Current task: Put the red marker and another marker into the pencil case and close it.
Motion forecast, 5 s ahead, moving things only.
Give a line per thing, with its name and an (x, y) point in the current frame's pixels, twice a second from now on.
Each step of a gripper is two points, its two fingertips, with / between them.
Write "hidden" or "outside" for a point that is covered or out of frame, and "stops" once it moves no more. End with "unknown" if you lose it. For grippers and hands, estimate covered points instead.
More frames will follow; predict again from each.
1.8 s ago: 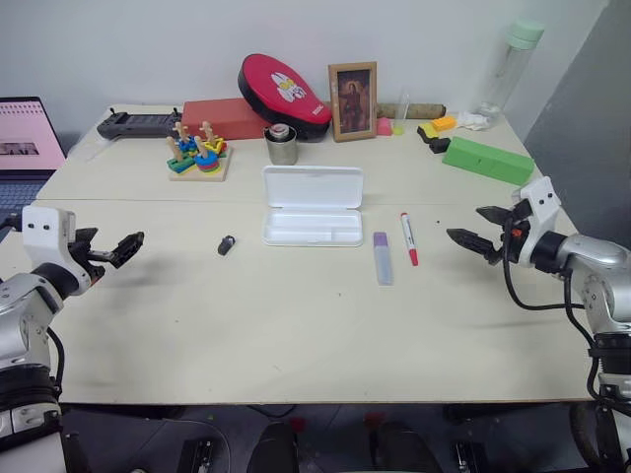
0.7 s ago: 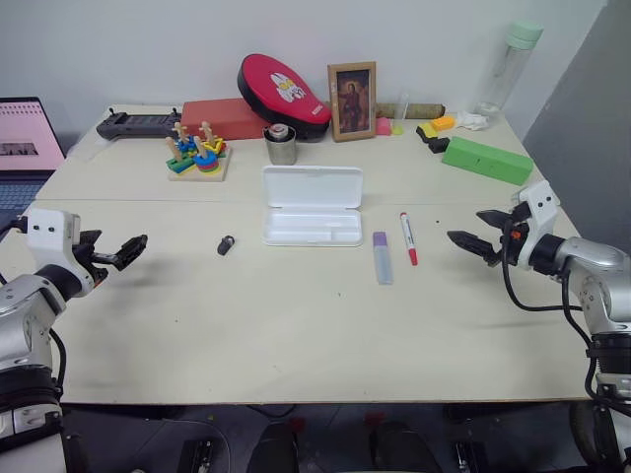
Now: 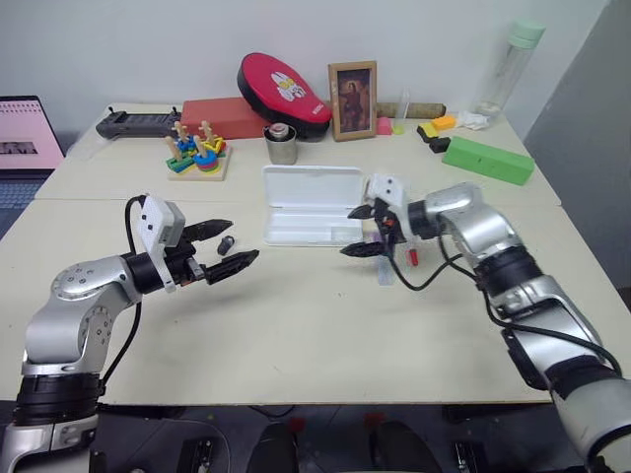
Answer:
white plastic pencil case: (313, 207) (313, 207) (310, 209) (314, 207) (302, 234) (304, 240) stops
red and white marker: (408, 238) (408, 238) (408, 238) (408, 238) (408, 238) (408, 238) (408, 238) (408, 238) (406, 238) (397, 235) (387, 232)
left gripper: (234, 223)/(259, 251) (246, 229)/(270, 258) (246, 232)/(269, 262) (237, 227)/(261, 254) (220, 248)/(246, 274) (220, 246)/(246, 272) (248, 240)/(272, 268) (277, 233)/(299, 264) (291, 229)/(312, 263) (270, 234)/(292, 266) (248, 238)/(272, 270)
right gripper: (347, 216)/(339, 251) (340, 236)/(331, 267) (335, 243)/(331, 257) (334, 243)/(331, 251) (333, 268)/(333, 276) (331, 273)/(333, 284) (363, 256)/(355, 266) (395, 238)/(377, 247) (412, 230)/(389, 237) (400, 229)/(387, 237) (387, 229)/(385, 237)

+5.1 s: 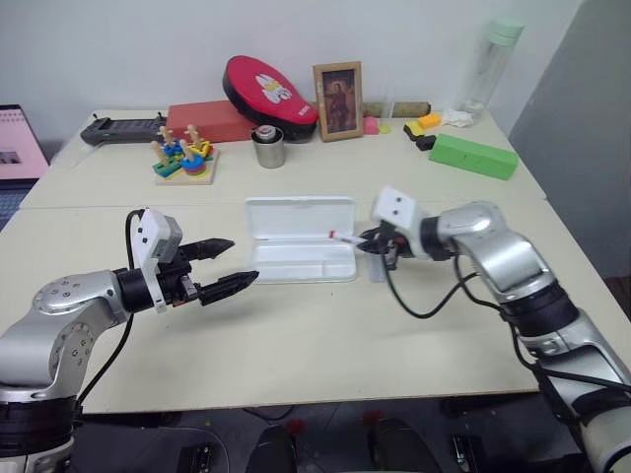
red and white marker: (361, 242) (343, 246) (325, 249) (318, 252) (320, 249) (320, 248) (320, 248) (320, 248) (320, 248) (320, 248) hidden
translucent marker with purple cap: (383, 258) (383, 258) (383, 258) (383, 258) (383, 258) (383, 258) (385, 255) (395, 240) (397, 203) (299, 255) (282, 266)
left gripper: (235, 242)/(259, 273) (231, 242)/(257, 272) (228, 241)/(255, 270) (266, 243)/(287, 279) (276, 238)/(293, 273) (278, 237)/(294, 273) (277, 236)/(295, 272) (275, 237)/(293, 272) (251, 243)/(273, 274) (196, 269)/(226, 294) (185, 272)/(219, 295)
right gripper: (359, 236)/(356, 246) (339, 231)/(333, 251) (319, 227)/(309, 255) (396, 215)/(375, 239) (403, 242)/(376, 252) (399, 263)/(371, 271) (394, 263)/(379, 269) (407, 247)/(394, 254) (409, 209)/(398, 219) (314, 250)/(310, 263) (297, 259)/(294, 272)

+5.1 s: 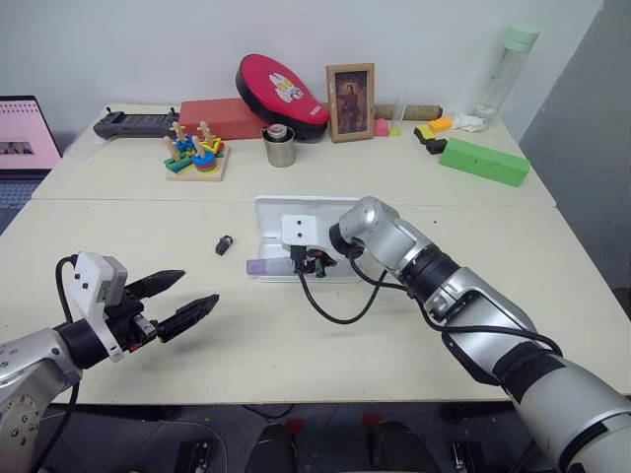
translucent marker with purple cap: (283, 266) (298, 261) (294, 267) (292, 272) stops
small black USB drive: (226, 245) (226, 245) (226, 245) (226, 245) (226, 245) (226, 245) (225, 245) (222, 245) (252, 240) (313, 242) (346, 259)
left gripper: (185, 272)/(219, 295) (192, 261)/(226, 287) (194, 259)/(228, 284) (197, 258)/(230, 282) (182, 243)/(219, 262) (195, 230)/(228, 243) (212, 241)/(236, 249) (215, 243)/(225, 247) (248, 238)/(254, 244) (311, 237)/(315, 246) (343, 254)/(349, 263)
right gripper: (298, 259)/(295, 272) (313, 255)/(309, 267) (304, 253)/(301, 271) (297, 249)/(294, 275) (270, 210)/(271, 257) (290, 209)/(279, 253) (304, 195)/(286, 236) (304, 195)/(286, 237) (330, 203)/(314, 244) (380, 214)/(364, 252) (395, 218)/(373, 252)

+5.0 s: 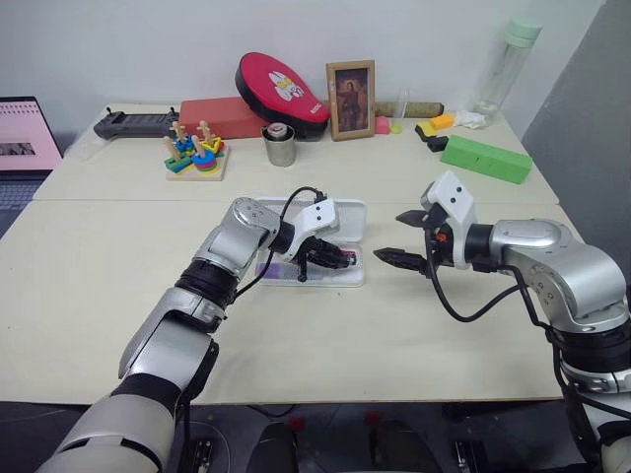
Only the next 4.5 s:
white plastic pencil case: (309, 242) (309, 242) (309, 242) (309, 242) (309, 242) (309, 242) (308, 248) (307, 261) stops
small black USB drive: (346, 259) (348, 267) (346, 278) (344, 277) (342, 277) (342, 277) (342, 277) (342, 277) hidden hidden
left gripper: (343, 254)/(349, 263) (346, 262)/(352, 271) (348, 253)/(354, 283) (309, 233)/(325, 262) (260, 215)/(287, 242) (213, 201)/(246, 223) (209, 201)/(242, 223) (209, 209)/(241, 235) (213, 211)/(243, 236) (180, 201)/(217, 214)
right gripper: (395, 218)/(373, 252) (395, 218)/(373, 250) (395, 218)/(373, 250) (389, 181)/(365, 214) (368, 159)/(346, 189) (345, 155)/(333, 175) (338, 193)/(332, 202) (325, 243)/(322, 248) (324, 262)/(321, 267) (367, 209)/(361, 219)

